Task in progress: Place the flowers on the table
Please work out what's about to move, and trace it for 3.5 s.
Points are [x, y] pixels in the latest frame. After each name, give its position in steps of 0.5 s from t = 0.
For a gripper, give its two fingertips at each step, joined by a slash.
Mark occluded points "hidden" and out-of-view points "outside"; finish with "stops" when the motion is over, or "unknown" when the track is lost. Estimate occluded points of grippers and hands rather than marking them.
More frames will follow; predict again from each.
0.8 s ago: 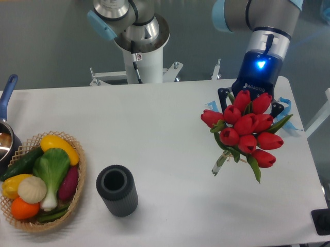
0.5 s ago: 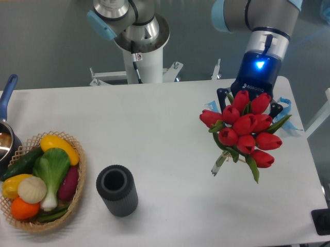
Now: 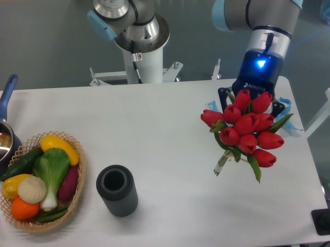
red tulip bouquet: [246, 132] [257, 130] [243, 136] [228, 143] [223, 166] [221, 180] stops
gripper: [242, 144]/[230, 140] [259, 139]/[245, 137] [255, 127]/[244, 125] [243, 129]/[235, 124] [237, 162]/[230, 157] [240, 172]/[227, 162] [257, 177]/[231, 160] [288, 143]/[256, 129]

